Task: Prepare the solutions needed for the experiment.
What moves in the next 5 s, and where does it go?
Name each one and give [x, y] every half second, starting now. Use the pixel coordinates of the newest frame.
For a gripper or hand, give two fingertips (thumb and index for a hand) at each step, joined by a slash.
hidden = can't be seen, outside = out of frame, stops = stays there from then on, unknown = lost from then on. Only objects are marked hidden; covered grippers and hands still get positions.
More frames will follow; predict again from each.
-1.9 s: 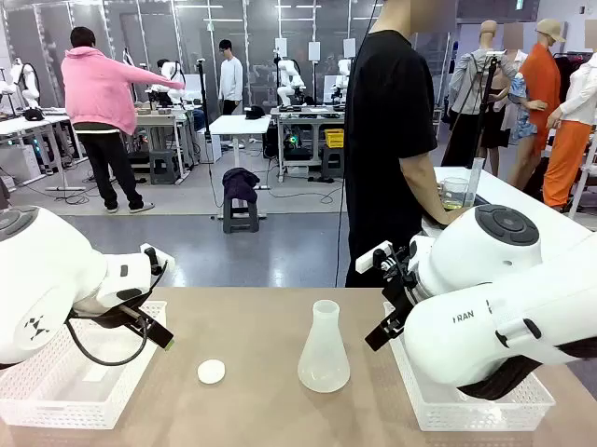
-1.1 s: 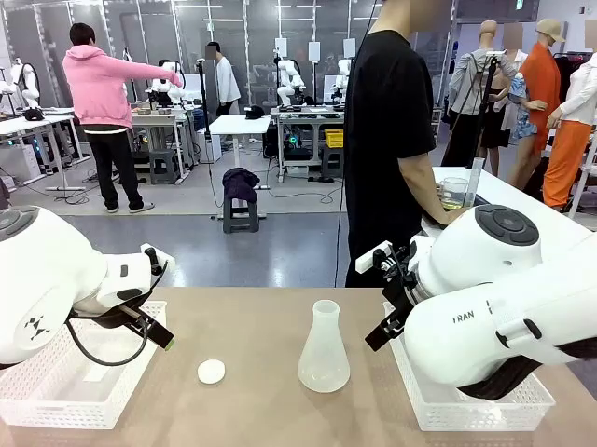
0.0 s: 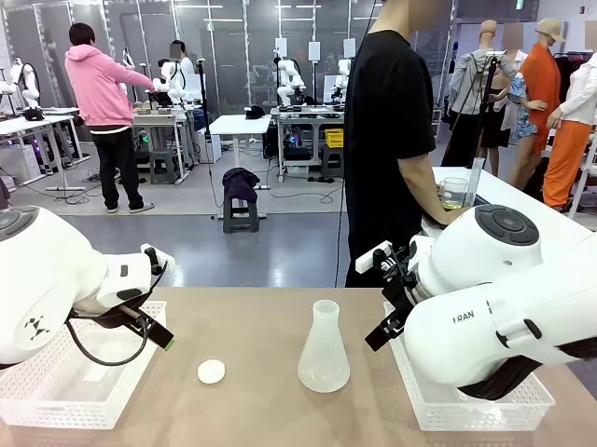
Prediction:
translucent graduated cylinder: [473, 186] [473, 186] [473, 186] [473, 186] [470, 183] [460, 180] [421, 183] [341, 193] [282, 196] [246, 204] [245, 217]
clear plastic beaker with handle: [454, 193] [454, 193] [454, 193] [454, 193] [454, 193] [453, 190] [439, 187] [389, 194] [334, 204] [302, 217] [307, 233]
hand on the left: [466, 210]/[469, 215] [466, 210]/[469, 215] [466, 210]/[469, 215] [466, 210]/[469, 215] [467, 204]/[470, 212] [460, 198]/[464, 209] [424, 198]/[428, 209] [341, 206]/[345, 220] [288, 206]/[287, 224] [255, 213]/[251, 234] [255, 230]/[249, 252]
hand on the right: outside outside outside outside outside [436, 177]/[442, 181] [426, 171]/[432, 176] [384, 177]/[395, 181] [341, 187]/[346, 193] [317, 199]/[320, 207] [322, 213]/[327, 221]
robot's left gripper: [169, 346]/[140, 325] [169, 346]/[140, 325] [174, 332]/[145, 320] [125, 308]/[112, 319] [85, 244]/[95, 280] [99, 241]/[110, 279] [95, 242]/[105, 280] stops
robot's right gripper: [405, 321]/[372, 345] [405, 321]/[372, 345] [391, 314]/[354, 326] [400, 305]/[372, 296] [424, 310]/[405, 282] [430, 302]/[403, 282] [452, 273]/[422, 292] [459, 258]/[451, 293] [461, 257]/[451, 292] [446, 264]/[454, 298] [449, 278]/[465, 304]

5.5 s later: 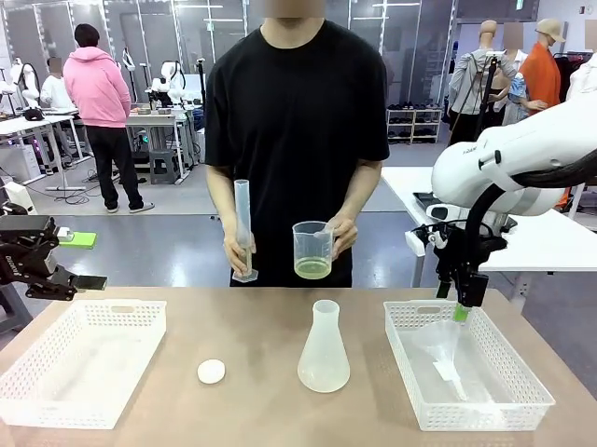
translucent plastic funnel: [444, 352] [444, 352] [444, 352] [444, 352] [444, 352] [442, 343] [441, 316] [454, 277] [456, 260] [459, 242] [452, 234]
translucent graduated cylinder: [243, 231] [242, 237] [241, 242] [235, 242] [220, 245] [218, 248] [224, 249] [230, 251] stops
clear plastic beaker with handle: [312, 250] [315, 252] [317, 254] [313, 252] [307, 250] [301, 253] [300, 259] [305, 264] [305, 262] stops
hand on the left: [255, 246]/[247, 270] [253, 252]/[247, 275] [251, 258]/[246, 280] [246, 257]/[242, 280] [232, 259]/[229, 283] [230, 262]/[225, 286] [237, 263]/[233, 287] [244, 260]/[239, 289] [245, 261]/[240, 287] stops
hand on the right: [327, 227]/[334, 235] [327, 229]/[335, 236] [327, 230]/[337, 237] [324, 228]/[333, 235] [312, 226]/[326, 232] [307, 230]/[320, 234] [306, 237]/[319, 240] [312, 241]/[326, 244] [314, 239]/[327, 243] stops
robot's right gripper: [443, 300]/[459, 322] [438, 314]/[456, 333] [438, 326]/[458, 341] [441, 332]/[457, 342] [446, 339]/[452, 342] [449, 338]/[451, 339] [445, 309]/[446, 311] [462, 269]/[462, 271] [469, 228]/[469, 231] stops

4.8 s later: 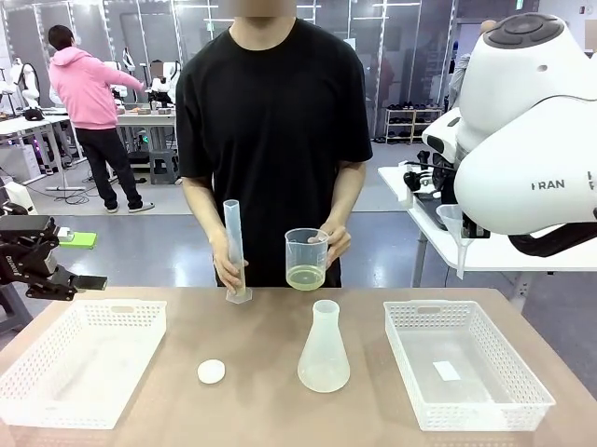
translucent plastic funnel: [460, 232] [429, 239] [389, 249] [350, 258] [328, 255] [325, 255] [324, 257] [324, 261] [322, 269] [323, 280] [324, 290]
robot's right gripper: [468, 232]/[468, 235] [466, 233]/[466, 236] [398, 240]/[399, 243] [356, 255]/[358, 258] [338, 256]/[339, 260] [337, 256]/[339, 260] [335, 256]/[337, 260] [336, 261]/[337, 265] [334, 269]/[336, 273] [338, 285]/[340, 288] [337, 295]/[338, 298]

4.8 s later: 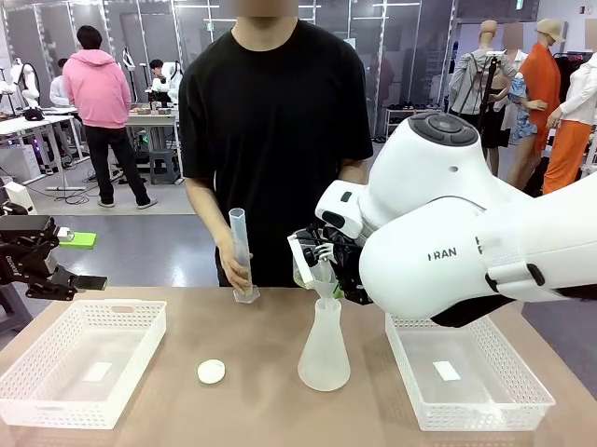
translucent graduated cylinder: [242, 255] [241, 257] [239, 258] [240, 257] [240, 256] [240, 256] [244, 255] [252, 253] [255, 255] [256, 250] [254, 248]
clear plastic beaker with handle: [312, 259] [312, 260] [311, 260] [315, 258] [320, 257] [327, 256] [341, 250] [353, 243] [356, 241] [356, 243] [357, 247]
hand on the left: [252, 255]/[249, 284] [251, 257]/[248, 286] [249, 258]/[247, 287] [249, 257]/[247, 286] [248, 256]/[245, 285] [248, 255]/[244, 283] [246, 250]/[246, 274] [250, 243]/[249, 266] [255, 244]/[249, 268] [255, 239]/[247, 264] [254, 237]/[245, 261]
hand on the right: [322, 236]/[333, 241] [322, 237]/[333, 242] [321, 237]/[332, 242] [327, 230]/[338, 237] [332, 228]/[343, 235] [337, 225]/[349, 232] [350, 216]/[362, 223] [358, 206]/[370, 213] [358, 205]/[368, 213] [355, 205]/[364, 213] [354, 210]/[363, 218]
robot's right gripper: [338, 291]/[339, 294] [335, 296]/[337, 301] [327, 290]/[333, 305] [336, 279]/[343, 296] [335, 281]/[342, 298] [335, 281]/[342, 298] [339, 272]/[346, 289] [403, 250]/[403, 264] [423, 262]/[420, 272] [409, 276]/[405, 282] [414, 289]/[409, 280]

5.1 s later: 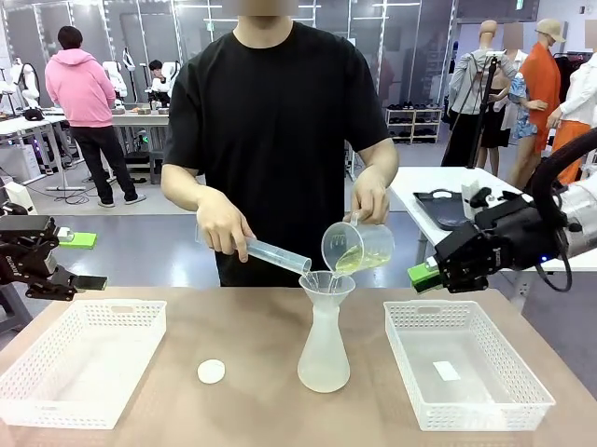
translucent graduated cylinder: [254, 248] [254, 245] [254, 239] [258, 235] [259, 237] [258, 239] [247, 241] [234, 240] [228, 241] [225, 244] [276, 242]
clear plastic beaker with handle: [357, 248] [356, 247] [356, 244] [354, 242] [354, 241] [352, 235] [346, 244] [339, 251] [333, 248] [329, 248] [384, 255]
hand on the left: [254, 237]/[244, 261] [254, 233]/[243, 257] [255, 227]/[243, 250] [261, 224]/[247, 246] [261, 226]/[248, 249] [258, 229]/[252, 252] [254, 241]/[253, 264] [246, 249]/[241, 268] [239, 251]/[233, 268] [236, 252]/[231, 270] [281, 244]/[283, 265]
hand on the right: [354, 210]/[363, 219] [349, 210]/[357, 218] [343, 211]/[350, 218] [336, 212]/[342, 220] [340, 209]/[348, 216] [347, 199]/[359, 206] [348, 208]/[360, 217] [341, 217]/[353, 224] [335, 215]/[349, 222] [331, 214]/[345, 222] [370, 223]/[386, 226]
robot's right gripper: [415, 288]/[411, 277] [418, 296]/[414, 281] [419, 302]/[411, 267] [420, 304]/[411, 266] [420, 304]/[412, 266] [420, 304]/[411, 267] [420, 304]/[411, 267] [420, 304]/[411, 267] [414, 281]/[402, 250] [375, 259]/[355, 244] [370, 250]/[349, 254]

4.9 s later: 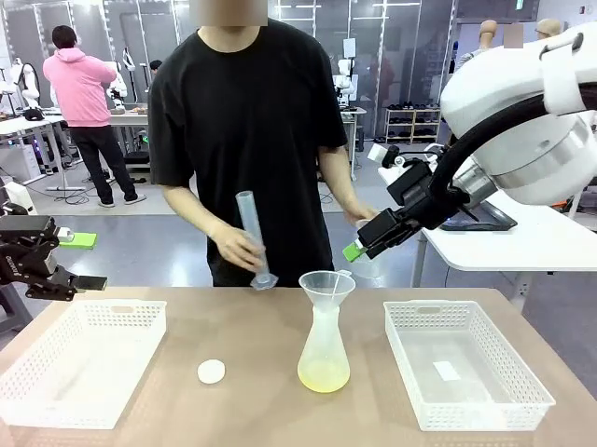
translucent graduated cylinder: [255, 239] [363, 252] [406, 283] [418, 297] stops
clear plastic beaker with handle: [370, 249] [440, 283] [458, 313] [460, 324] stops
hand on the left: [260, 244]/[262, 265] [364, 246]/[369, 264] [410, 283]/[410, 301] [390, 280]/[391, 297] [314, 272]/[314, 287] [224, 282]/[218, 295] [208, 285]/[202, 297] [216, 287]/[210, 299] [222, 287]/[217, 300] stops
hand on the right: [355, 217]/[371, 220] [427, 248]/[445, 250] [454, 276]/[472, 280] [449, 273]/[469, 280] [410, 266]/[426, 275] [355, 269]/[366, 282] [344, 271]/[354, 284] [351, 273]/[360, 286] [356, 275]/[364, 287] stops
robot's right gripper: [368, 254]/[347, 255] [372, 239]/[352, 249] [372, 240]/[352, 249] [374, 238]/[354, 248] [375, 248]/[353, 253] [376, 258]/[353, 259] [373, 271]/[347, 269] [366, 285]/[339, 281] [358, 291]/[332, 286] [348, 295]/[336, 292] [340, 295]/[337, 294]

